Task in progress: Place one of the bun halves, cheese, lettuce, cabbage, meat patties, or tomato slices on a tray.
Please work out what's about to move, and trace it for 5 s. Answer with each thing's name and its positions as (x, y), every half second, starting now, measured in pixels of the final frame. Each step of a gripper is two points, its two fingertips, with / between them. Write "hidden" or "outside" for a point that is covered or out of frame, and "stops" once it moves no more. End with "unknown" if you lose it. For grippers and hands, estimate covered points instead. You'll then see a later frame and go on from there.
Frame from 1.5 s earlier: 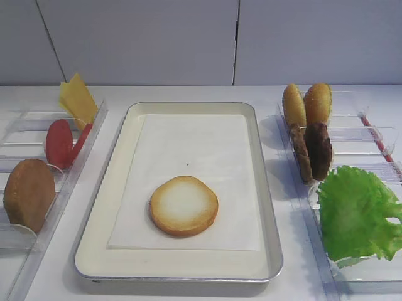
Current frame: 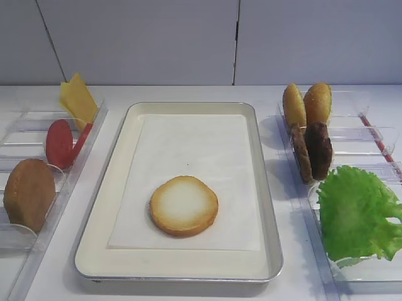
robot's right gripper: outside outside outside outside (359, 205)/outside (336, 200)/(379, 207) (328, 196)/(368, 203) (341, 192)/(360, 195) (343, 192)/(367, 194) (340, 200)/(359, 203) (347, 201)/(351, 202)

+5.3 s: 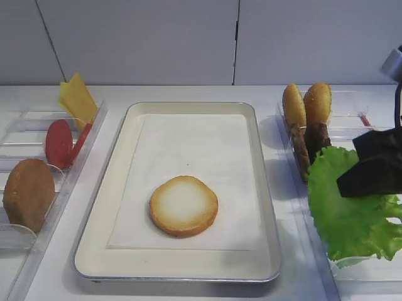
round green lettuce leaf: (347, 197) (297, 180) (239, 172) (182, 175) (157, 177) (159, 191) (163, 203) (169, 205) (178, 204) (181, 203) (176, 202)
robot's right gripper: (341, 185)/(345, 186) (312, 167)/(316, 168) (225, 164)/(229, 164) (163, 161)/(168, 162) (148, 173)/(152, 174) (153, 180)/(157, 180) (166, 189)/(170, 189) (174, 193)/(178, 193) (190, 192)/(194, 192) (191, 192)/(195, 192) (182, 191)/(186, 191)

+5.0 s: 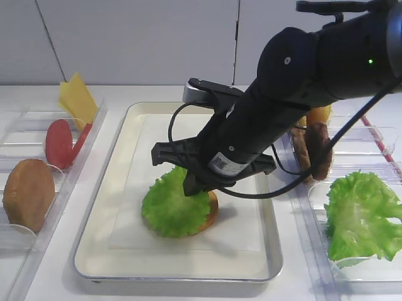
round green lettuce leaf: (176, 202) (182, 203) (185, 203) stops
robot's right gripper: (182, 191)/(186, 191) (180, 193)/(195, 193) (173, 197)/(215, 189) (177, 168)/(214, 149) (228, 142)/(258, 111) (256, 94)/(297, 61) outside outside stops

